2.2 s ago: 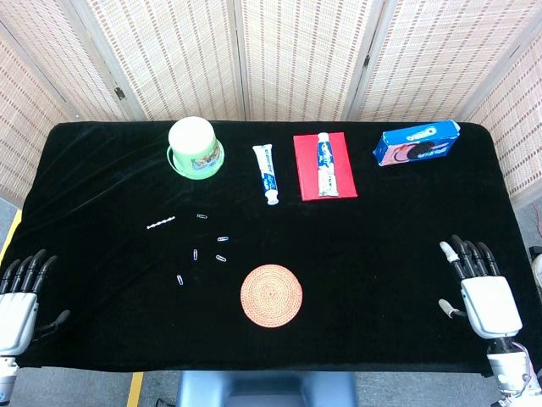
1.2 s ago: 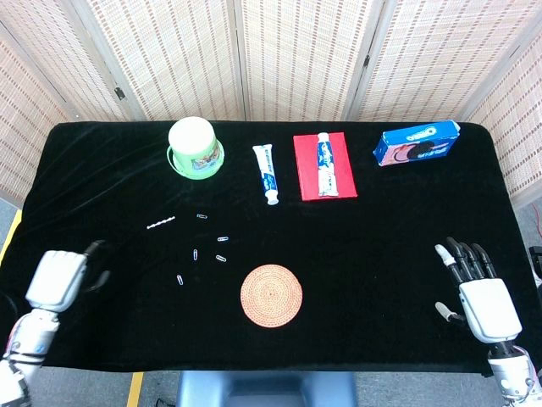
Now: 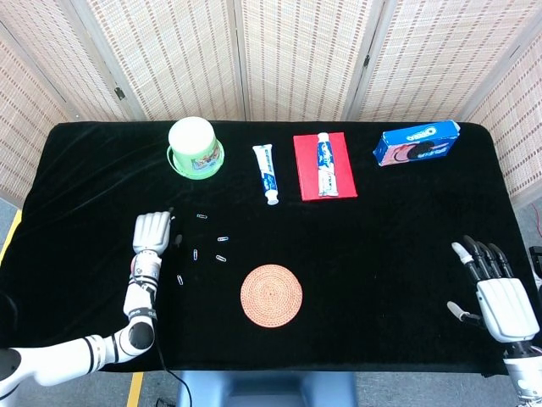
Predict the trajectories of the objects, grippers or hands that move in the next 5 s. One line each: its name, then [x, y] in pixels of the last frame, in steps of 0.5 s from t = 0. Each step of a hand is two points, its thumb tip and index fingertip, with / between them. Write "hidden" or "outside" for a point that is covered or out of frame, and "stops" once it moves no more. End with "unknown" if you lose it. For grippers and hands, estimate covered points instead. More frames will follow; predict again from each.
silver beaded magnetic rod: [161, 223] hidden hidden [161, 223] [161, 223] [161, 223] [159, 222] [163, 224] [188, 244] [198, 263] [197, 267]
left robot hand: [180, 237]/[172, 209] [177, 229]/[172, 208] [175, 221]/[171, 202] [169, 222]/[165, 207] [166, 225]/[162, 214] [166, 225]/[163, 215] [164, 224]/[161, 215] [168, 226]/[164, 217] [192, 245]/[189, 235] [202, 263]/[200, 254] [202, 268]/[199, 259]
right robot hand: [450, 304]/[454, 245] [453, 304]/[460, 244] [456, 303]/[463, 243] [453, 303]/[460, 243] [451, 303]/[457, 243] [452, 302]/[458, 243] [451, 302]/[458, 243] [449, 303]/[455, 244] [446, 308]/[449, 248] [447, 315]/[450, 254] [450, 320]/[453, 259]

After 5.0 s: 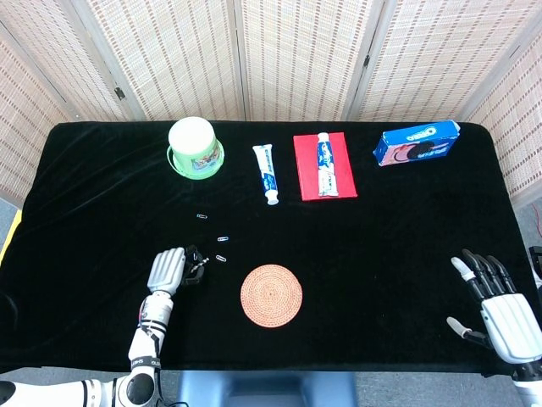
silver beaded magnetic rod: [197, 267] [187, 267] [187, 266] [195, 257] [203, 246] [214, 245] [234, 253] [231, 251] [205, 243] [168, 238] [176, 249]
left robot hand: [202, 268]/[199, 259] [192, 268]/[189, 258] [191, 267]/[189, 257] [200, 258]/[198, 248] [209, 247]/[206, 237] [220, 246]/[217, 236] [239, 254]/[236, 244] [236, 253]/[233, 243] [210, 244]/[208, 235] [173, 241]/[171, 231] [178, 254]/[173, 227]
right robot hand: [450, 320]/[453, 259] [449, 319]/[452, 259] [447, 319]/[451, 259] [450, 317]/[455, 257] [453, 312]/[460, 251] [453, 310]/[460, 250] [454, 311]/[460, 250] [460, 311]/[468, 250] [455, 312]/[462, 250] [449, 313]/[454, 252] [446, 314]/[450, 254]

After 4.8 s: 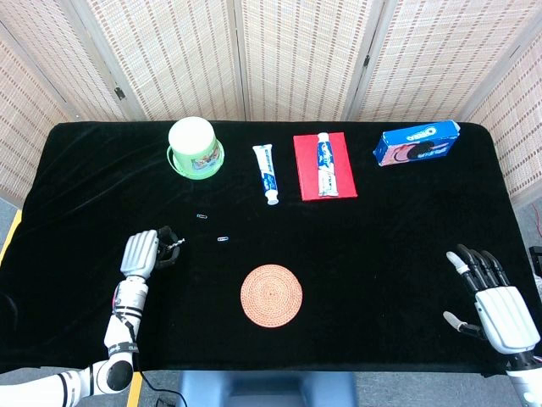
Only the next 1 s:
silver beaded magnetic rod: [172, 246] [181, 254] [181, 254]
left robot hand: [177, 248]/[174, 238] [180, 262]/[170, 210] [113, 282]/[111, 228]

